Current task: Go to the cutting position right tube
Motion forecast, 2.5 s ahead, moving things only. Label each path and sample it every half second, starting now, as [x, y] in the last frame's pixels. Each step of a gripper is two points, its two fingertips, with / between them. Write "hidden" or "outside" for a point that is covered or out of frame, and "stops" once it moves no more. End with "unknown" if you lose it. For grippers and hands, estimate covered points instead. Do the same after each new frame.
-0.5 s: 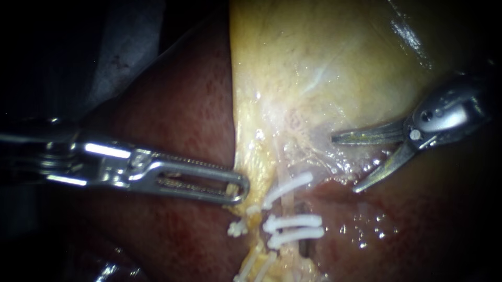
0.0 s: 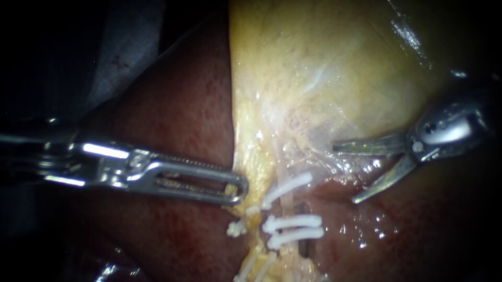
yellow gallbladder: [333, 86] [323, 86] [318, 86] stops
pink tube with white clips: [289, 211] [278, 209] stops
left gripper: [248, 192]/[244, 186] [224, 185]/[220, 179] [216, 185]/[212, 180] stops
right gripper: [333, 148]/[353, 202] [307, 183]/[316, 230] [285, 201]/[294, 238] [274, 202]/[278, 233] [266, 210]/[266, 227] [258, 218]/[254, 220]

